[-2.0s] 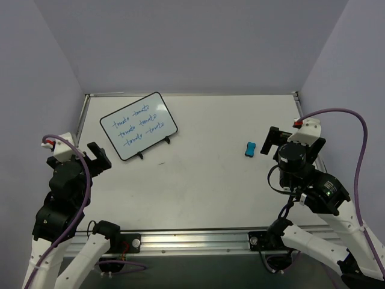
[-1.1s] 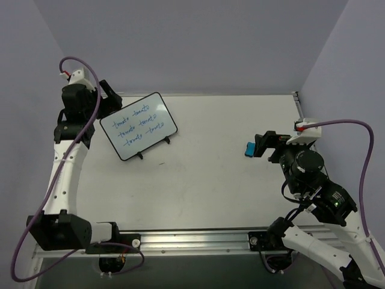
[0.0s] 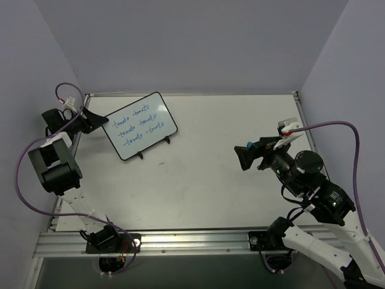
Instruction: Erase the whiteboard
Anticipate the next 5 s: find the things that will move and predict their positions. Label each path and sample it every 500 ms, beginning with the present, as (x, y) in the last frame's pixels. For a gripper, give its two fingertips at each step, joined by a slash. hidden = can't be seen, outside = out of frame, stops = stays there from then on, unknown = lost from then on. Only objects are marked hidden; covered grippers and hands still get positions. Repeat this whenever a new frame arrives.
black-framed whiteboard: (139, 126) (139, 126) (139, 126) (140, 126) (137, 121) (133, 91) (162, 123) (175, 157) (181, 170) (183, 171) (186, 170)
robot's left gripper: (102, 123)/(107, 119) (107, 120)/(109, 118) (109, 118)/(111, 117) (113, 117)/(113, 117) (110, 112)/(110, 112) (102, 81)/(102, 81) (128, 94)/(128, 94) (152, 142)/(152, 142) (159, 155)/(159, 155) (162, 158)/(163, 159) (165, 158)/(165, 158)
robot's right gripper: (234, 146)/(259, 138) (228, 147)/(253, 138) (226, 147)/(250, 138) (226, 147)/(250, 138) (226, 146)/(251, 137) (227, 139)/(252, 134) (243, 122)/(268, 125) (252, 122)/(272, 128) (246, 139)/(262, 142) (247, 149)/(257, 151) (247, 149)/(256, 151)

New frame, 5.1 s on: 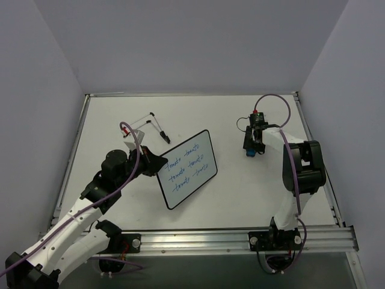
black-framed whiteboard: (186, 170) (187, 170) (188, 170) (188, 170) (187, 170) (186, 170) (186, 169) (184, 166) (181, 162) (180, 160) (184, 160)
blue bone-shaped eraser: (251, 149) (237, 138) (222, 140) (197, 159) (177, 171) (173, 169) (170, 172) (173, 163) (178, 152) (183, 146) (195, 135)
robot's right gripper: (248, 149)/(255, 150) (245, 143)/(251, 144) (220, 140)/(225, 138) (193, 166)/(198, 163) (175, 173)/(180, 169) (171, 171)/(176, 167) (168, 173)/(173, 169) (168, 171)/(172, 167) (177, 151)/(181, 149) (178, 151)/(182, 149) (196, 133)/(200, 132)

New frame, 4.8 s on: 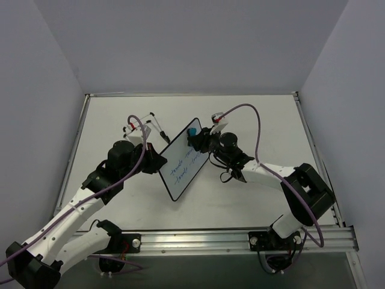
blue bone-shaped eraser: (191, 136) (201, 132) (187, 134) (201, 132) (188, 150) (196, 149) (206, 145) (189, 153) (179, 161) (178, 165) (190, 158)
robot's right gripper: (189, 137)/(194, 136) (198, 133)/(202, 132) (185, 136)/(189, 134) (199, 133)/(203, 132) (185, 152)/(189, 150) (194, 149)/(199, 148) (204, 146)/(208, 146) (186, 155)/(190, 153) (176, 163)/(180, 161) (175, 166)/(179, 164) (189, 158)/(193, 157)

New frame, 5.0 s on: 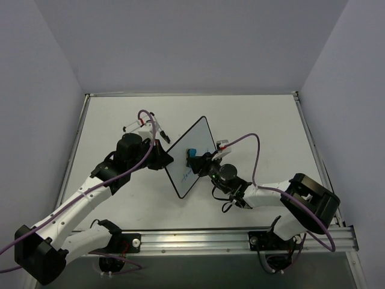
black-framed whiteboard: (191, 157) (190, 157) (191, 155) (189, 153) (189, 152) (191, 153) (194, 155) (195, 156) (197, 158) (198, 159) (200, 162)
blue bone-shaped eraser: (191, 157) (178, 169) (185, 172) (191, 171) (186, 173) (187, 163) (194, 156) (198, 160) (197, 161) (202, 158) (218, 153)
robot's right gripper: (189, 158)/(193, 157) (175, 171)/(179, 169) (184, 173)/(188, 172) (190, 169)/(193, 168) (181, 174)/(185, 173) (181, 165)/(185, 164) (196, 153)/(200, 154) (193, 161)/(197, 161) (204, 167)/(208, 168) (201, 159)/(205, 159) (216, 152)/(219, 153)

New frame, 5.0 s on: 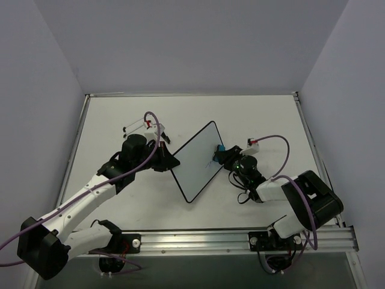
black-framed whiteboard: (200, 162) (199, 161) (198, 160) (197, 158) (197, 158) (195, 154) (195, 154) (196, 155) (196, 154) stops
blue bone-shaped eraser: (219, 153) (218, 152) (203, 158) (207, 155) (215, 157) (203, 158) (206, 152) (216, 143) (213, 144) (188, 151) (187, 154)
robot's right gripper: (217, 152)/(220, 154) (216, 151)/(220, 153) (200, 158)/(204, 159) (205, 155)/(209, 156) (212, 156)/(216, 158) (198, 157)/(201, 158) (208, 148)/(211, 150) (215, 142)/(218, 144) (212, 143)/(216, 145) (179, 152)/(183, 152) (178, 162)/(183, 163)

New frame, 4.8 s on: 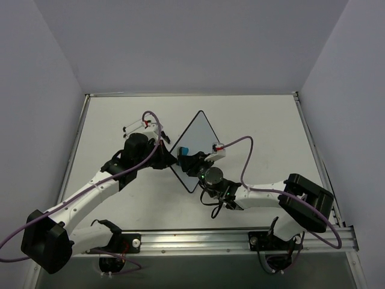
black-framed whiteboard: (195, 152) (196, 151) (196, 151) (199, 158) (195, 159) (192, 160) (192, 159) (186, 145) (168, 124) (148, 115) (135, 116)
blue bone-shaped eraser: (183, 156) (192, 151) (203, 146) (216, 143) (237, 144) (249, 146) (249, 148) (249, 148) (249, 148) (249, 148) hidden
robot's left gripper: (177, 159)/(177, 159) (177, 160)/(177, 160) (178, 159)/(178, 159) (178, 162)/(178, 162) (176, 164)/(176, 164) (172, 165)/(173, 165) (172, 165)/(173, 165) (169, 158)/(169, 158) (148, 128)/(148, 128) (125, 122)/(125, 122) (111, 123)/(111, 123)
robot's right gripper: (179, 156)/(184, 157) (179, 163)/(183, 165) (202, 145)/(205, 147) (215, 146)/(219, 148) (246, 139)/(251, 140) (246, 147)/(251, 148) (245, 144)/(261, 146) (238, 138)/(256, 140) (235, 140)/(252, 140) (228, 145)/(245, 143) (225, 148)/(241, 145)

